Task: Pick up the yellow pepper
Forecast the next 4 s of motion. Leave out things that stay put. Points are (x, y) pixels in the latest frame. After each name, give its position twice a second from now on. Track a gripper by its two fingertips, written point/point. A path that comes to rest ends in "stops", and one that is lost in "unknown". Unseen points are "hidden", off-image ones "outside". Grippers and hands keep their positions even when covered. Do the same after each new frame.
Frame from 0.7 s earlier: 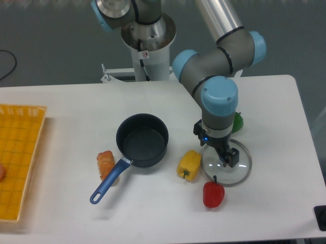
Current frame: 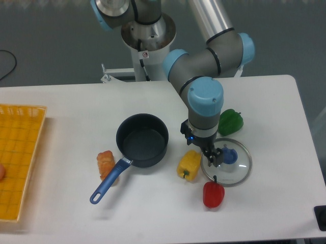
yellow pepper: (189, 165) (189, 165) (189, 165) (189, 165) (189, 165) (189, 165) (188, 160) (186, 153) (185, 149)
gripper: (208, 164)/(189, 144) (208, 164)/(187, 146) (201, 166)/(178, 151) (204, 171)/(181, 156) (203, 171)/(181, 156) (199, 169)/(182, 159) (196, 168)/(186, 161) (197, 160)/(188, 152) (188, 150)/(181, 140)

